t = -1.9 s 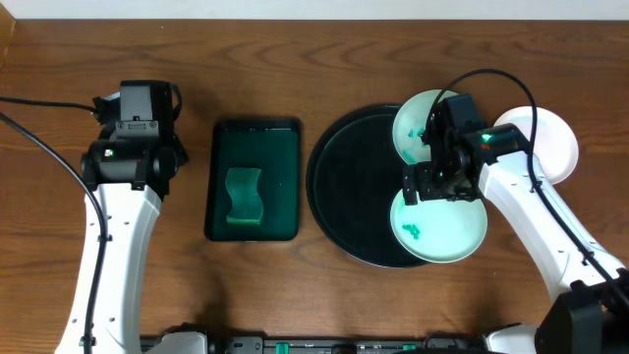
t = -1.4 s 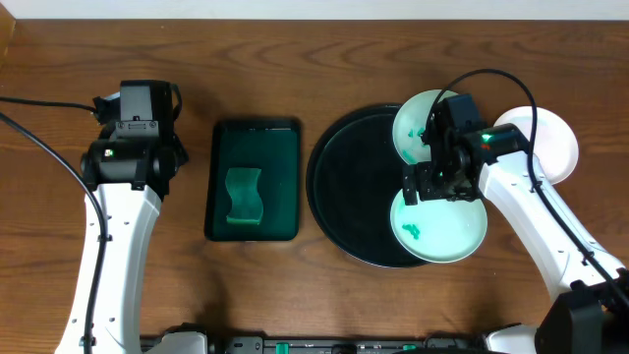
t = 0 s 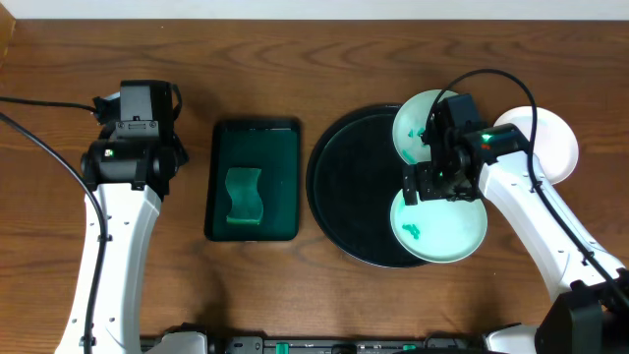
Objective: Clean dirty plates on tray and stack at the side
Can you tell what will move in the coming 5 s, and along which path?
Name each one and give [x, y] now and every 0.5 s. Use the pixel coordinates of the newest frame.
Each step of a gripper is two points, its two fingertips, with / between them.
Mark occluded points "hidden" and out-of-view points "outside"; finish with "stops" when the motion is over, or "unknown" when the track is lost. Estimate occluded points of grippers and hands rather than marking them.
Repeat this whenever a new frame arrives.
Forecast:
robot's left gripper: [114, 169]/[156, 148] [114, 169]/[156, 148] [114, 169]/[156, 148] [114, 169]/[156, 148] [114, 169]/[156, 148] [114, 169]/[156, 148] [114, 169]/[156, 148] [113, 152]/[153, 129] [165, 166]/[198, 148] [185, 192]/[216, 175] [188, 192]/[217, 176]
robot's right gripper: [405, 193]/[453, 190] [405, 193]/[453, 190] [405, 193]/[453, 190] [405, 193]/[453, 190] [405, 193]/[453, 190] [405, 193]/[453, 190] [404, 190]/[452, 186] [405, 181]/[447, 177] [460, 210]/[490, 212] [456, 229]/[475, 232] [434, 218]/[434, 218]

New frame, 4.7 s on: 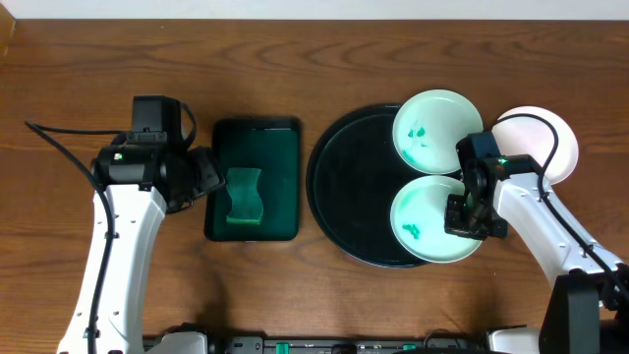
mint green plate: [438, 218] [438, 218] [438, 218] [422, 214] [380, 203] [371, 203] stops
robot's left gripper: [187, 192]/[216, 176] [188, 193]/[217, 178] [188, 195]/[217, 179] [188, 195]/[217, 179] [188, 195]/[217, 179] [190, 193]/[216, 181] [210, 192]/[234, 186] [218, 193]/[241, 188] [227, 197]/[251, 192] [232, 203]/[255, 198] [232, 200]/[255, 195]
robot's right gripper: [464, 232]/[464, 232] [421, 213]/[435, 218] [467, 210]/[500, 219] [471, 239]/[471, 239] [422, 217]/[422, 217] [407, 212]/[417, 216] [407, 200]/[427, 202] [409, 201]/[412, 201] stops

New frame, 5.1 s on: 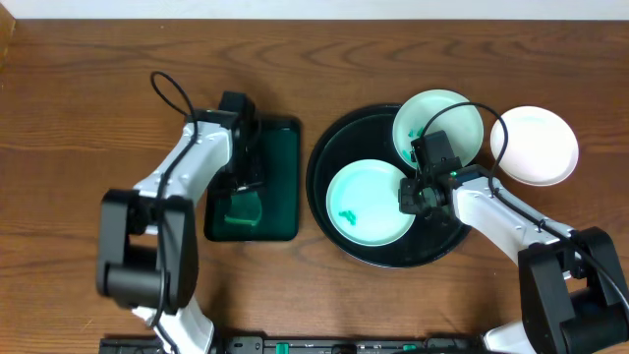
mint green plate: [371, 203] [371, 203] [371, 203] [371, 204] [372, 205] [377, 202] [381, 199] [383, 198] [382, 198] [380, 197] [375, 197]
green sponge: [244, 198] [244, 198] [243, 192] [239, 176] [237, 165] [241, 163] [245, 161] [248, 159] [248, 155] [249, 151] [264, 152]
robot's left gripper: [229, 195]/[255, 190] [231, 197]/[254, 192] [243, 201]/[246, 200] [233, 167]/[236, 166] [232, 162]/[236, 161] [240, 164]/[244, 163] [243, 162]/[247, 161] [244, 158]/[247, 157] [243, 143]/[247, 142] [245, 146]/[248, 145] [264, 143]/[268, 142]
robot's right gripper: [408, 201]/[413, 201] [408, 201]/[414, 201] [408, 201]/[413, 201] [411, 200]/[411, 200] [408, 209]/[428, 212] [408, 190]/[422, 190] [423, 198]/[423, 198] [425, 198]/[433, 199] [420, 196]/[432, 197] [421, 197]/[421, 197] [416, 196]/[416, 196]

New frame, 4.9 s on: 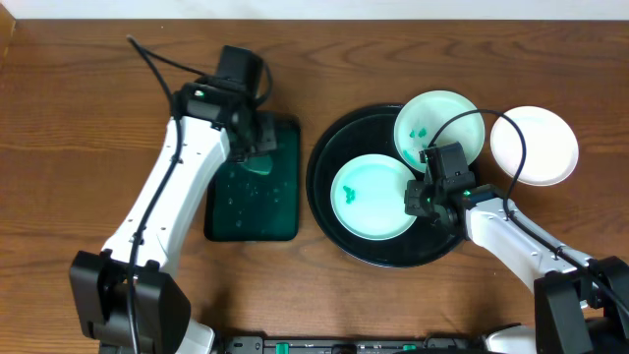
green sponge: [257, 151] [294, 154] [330, 176] [344, 184] [340, 183] [340, 186] [342, 191] [343, 192] [344, 193] [346, 192] [351, 189]
robot's left gripper: [257, 144]/[260, 144] [296, 148]/[300, 147] [343, 175]/[346, 175] [342, 181]/[345, 181] [336, 176]/[339, 176] [337, 183]/[340, 183] [331, 186]/[348, 188] [330, 182]/[351, 184] [342, 189]/[344, 189] [345, 191]/[347, 191] [376, 203]/[378, 203]

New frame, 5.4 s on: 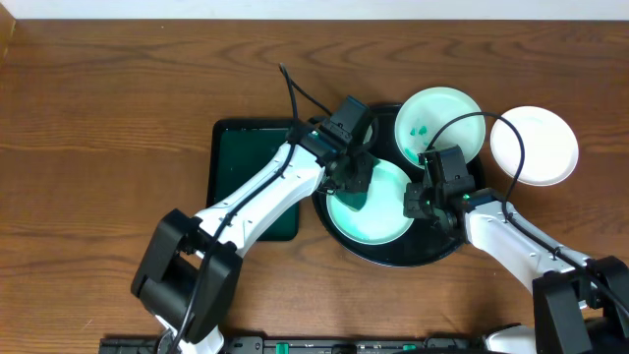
green sponge: [355, 187] [346, 199] [374, 206] [352, 194] [351, 199] [344, 190] [255, 181] [250, 193] stops
robot's left gripper: [354, 181]/[356, 182] [347, 195]/[348, 195] [381, 208]/[382, 208] [347, 189]/[349, 190] [357, 199]/[359, 199] [342, 171]/[344, 171] [248, 180]/[250, 180] [235, 195]/[257, 190] [190, 156]/[221, 138] [172, 159]/[204, 137] [172, 159]/[204, 137]
robot's right gripper: [412, 198]/[412, 198] [412, 198]/[412, 198] [412, 197]/[412, 197] [411, 198]/[411, 198] [411, 197]/[411, 197] [411, 198]/[411, 198] [411, 198]/[411, 198] [406, 198]/[411, 199] [397, 202]/[418, 203] [406, 201]/[414, 202] [411, 204]/[411, 204]

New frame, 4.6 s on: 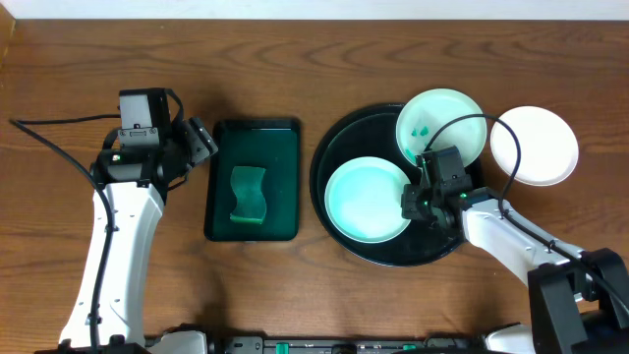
mint green plate: [369, 200] [376, 199] [384, 198] [354, 169] [323, 140] [294, 122] [265, 105] [246, 96] [245, 99] [256, 105] [279, 117]
robot's right gripper: [409, 201]/[410, 201] [415, 208]/[415, 208] [426, 198]/[426, 198] [432, 163]/[432, 163] [369, 137]/[369, 137] [323, 123]/[323, 123] [286, 86]/[286, 86] [273, 87]/[273, 87] [273, 87]/[273, 87] [275, 86]/[275, 86] [323, 107]/[323, 107]

